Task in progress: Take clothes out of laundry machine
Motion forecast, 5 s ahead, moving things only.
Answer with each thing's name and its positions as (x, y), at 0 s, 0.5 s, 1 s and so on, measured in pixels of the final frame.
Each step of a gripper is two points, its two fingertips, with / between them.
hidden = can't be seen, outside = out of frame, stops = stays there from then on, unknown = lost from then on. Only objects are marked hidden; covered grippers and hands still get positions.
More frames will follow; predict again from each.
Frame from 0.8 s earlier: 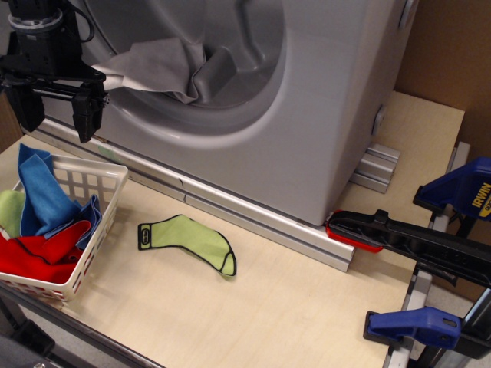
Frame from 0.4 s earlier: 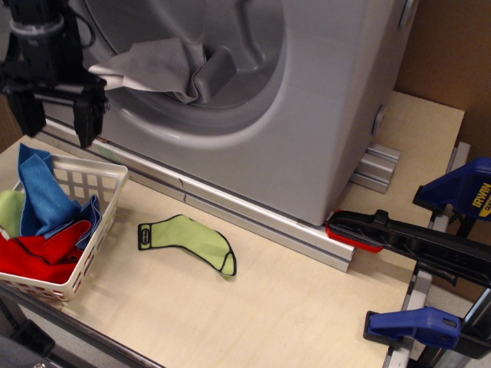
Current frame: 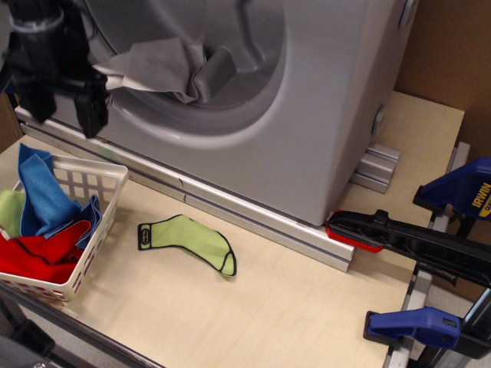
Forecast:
grey cloth: (156, 69) (155, 71) (154, 72) (152, 74) (146, 79) (71, 106) (9, 157) (43, 183) (53, 201) (54, 212) (54, 209)
black robot gripper: (41, 122)/(91, 137) (83, 93)/(127, 112) (124, 64)/(163, 87) (148, 61)/(175, 78) (160, 77)/(170, 81) (68, 105)/(77, 110) (0, 156)/(0, 160) (34, 182)/(41, 186) (53, 203)/(61, 206) (49, 208)/(60, 212) (22, 173)/(49, 182)

